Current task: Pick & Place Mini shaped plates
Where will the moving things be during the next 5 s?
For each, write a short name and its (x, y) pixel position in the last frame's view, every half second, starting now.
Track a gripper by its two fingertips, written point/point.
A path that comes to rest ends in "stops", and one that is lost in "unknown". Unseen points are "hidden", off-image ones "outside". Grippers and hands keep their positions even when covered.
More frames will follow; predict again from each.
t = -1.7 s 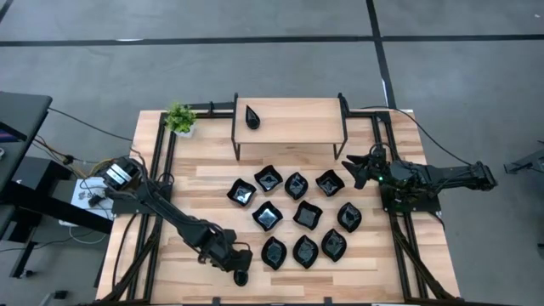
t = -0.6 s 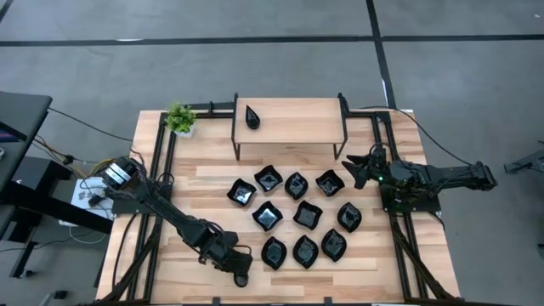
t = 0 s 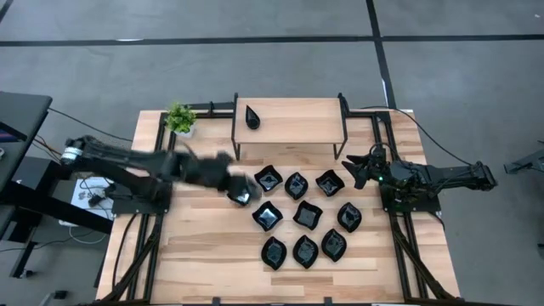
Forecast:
black teardrop dish: (250, 188) (250, 137) (253, 105) (252, 109) (248, 112) (253, 116) (253, 116) (254, 116) (254, 116) (254, 116) hidden
robot's left gripper: (248, 186)/(248, 186) (243, 112)/(243, 112) (248, 104)/(248, 104) (246, 108)/(246, 108) (242, 112)/(242, 112) (246, 112)/(246, 112) (246, 113)/(246, 113) (247, 113)/(247, 113) (247, 111)/(249, 111) (251, 116)/(254, 116) (258, 143)/(260, 146)

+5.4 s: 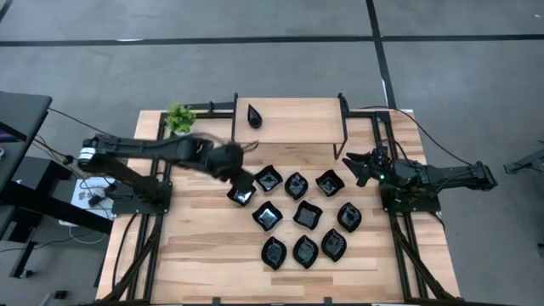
robot's left gripper: (244, 176)/(245, 177) (231, 192)/(232, 193) (222, 194)/(222, 195) stops
robot's right gripper: (342, 159)/(345, 154) (342, 160)/(344, 156) (344, 163)/(343, 158) (341, 178)/(342, 174) (343, 189)/(348, 186) (339, 185)/(349, 182) (335, 183)/(345, 180) (332, 181)/(341, 178) (334, 180)/(339, 178) stops

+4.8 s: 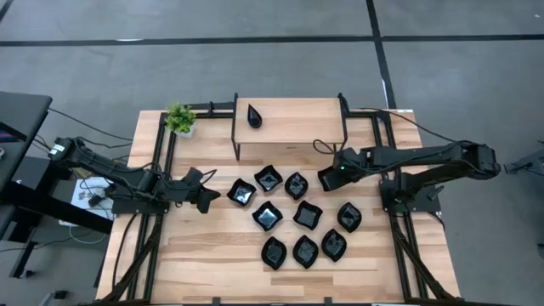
black square dish: (331, 178) (320, 179) (303, 147) (286, 115) (286, 115) (287, 114) (287, 114) (286, 116) stops
robot's right gripper: (338, 177)/(338, 177) (326, 177)/(326, 177) (312, 133)/(312, 133) (295, 109)/(295, 109) (295, 110)/(295, 110) (295, 109)/(295, 109) (295, 109)/(295, 109) (294, 109)/(294, 109) (293, 111)/(294, 109) (302, 117)/(303, 115) (327, 177)/(328, 174)

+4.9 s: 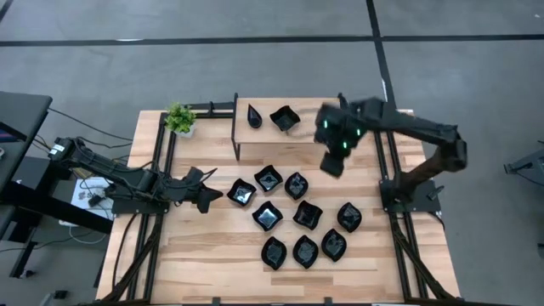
black square dish: (308, 215) (308, 215) (308, 215) (308, 215) (308, 215) (308, 215) (310, 216) (307, 211) (299, 185) (291, 140) (287, 112)
robot's left gripper: (223, 194)/(223, 195) (223, 194)/(223, 195) (223, 196)/(224, 197) (224, 196)/(224, 197) (224, 196)/(224, 197) (224, 196)/(224, 197) (224, 196)/(224, 197) (224, 196)/(225, 197) (222, 193)/(222, 195) (215, 194)/(215, 196) (212, 191)/(211, 194)
robot's right gripper: (324, 166)/(325, 164) (320, 200)/(321, 197) (318, 205)/(319, 202) (314, 214)/(316, 208) (312, 214)/(314, 209) (313, 213)/(313, 210) (314, 213)/(314, 213) (310, 208)/(310, 208) (308, 183)/(308, 183) (302, 138)/(302, 138) (293, 101)/(293, 101)

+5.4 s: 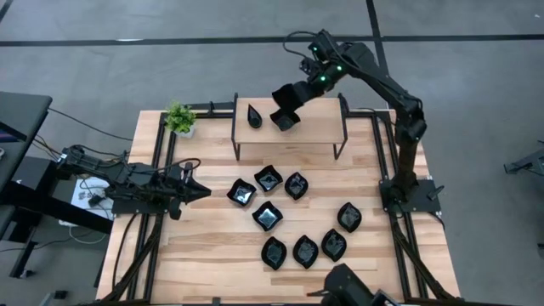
black square dish: (287, 99) (290, 101) (287, 107) (286, 110) (285, 114) stops
robot's left gripper: (212, 192)/(211, 194) (212, 192)/(211, 194) (212, 192)/(211, 194) (212, 192)/(211, 194) (212, 192)/(211, 194) (212, 191)/(211, 194) (212, 191)/(211, 194) (213, 192)/(212, 194) (212, 191)/(212, 193) (211, 184)/(210, 186) (227, 187)/(227, 189)
robot's right gripper: (296, 101)/(296, 101) (299, 103)/(299, 103) (296, 107)/(296, 107) (296, 109)/(296, 109) (294, 112)/(294, 112) (293, 112)/(295, 111) (300, 114)/(301, 113) (312, 126)/(313, 124) (332, 131)/(332, 128) (339, 151)/(339, 148) (364, 152)/(364, 150)

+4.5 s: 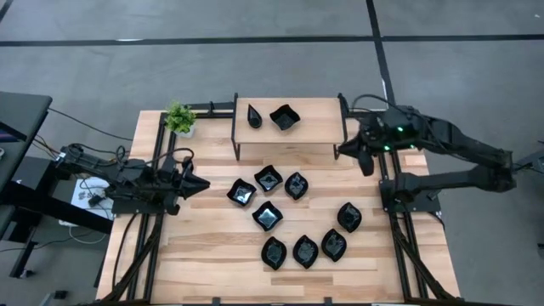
robot's left gripper: (211, 184)/(210, 186) (227, 187)/(227, 189) (239, 195)/(240, 197) (235, 179)/(236, 181) (225, 188)/(226, 189) (225, 188)/(226, 190) (224, 186)/(228, 188) (228, 184)/(234, 188) (235, 184)/(241, 189) (231, 186)/(237, 190) (231, 189)/(236, 192)
robot's right gripper: (339, 151)/(339, 148) (364, 152)/(364, 150) (366, 157)/(366, 155) stops

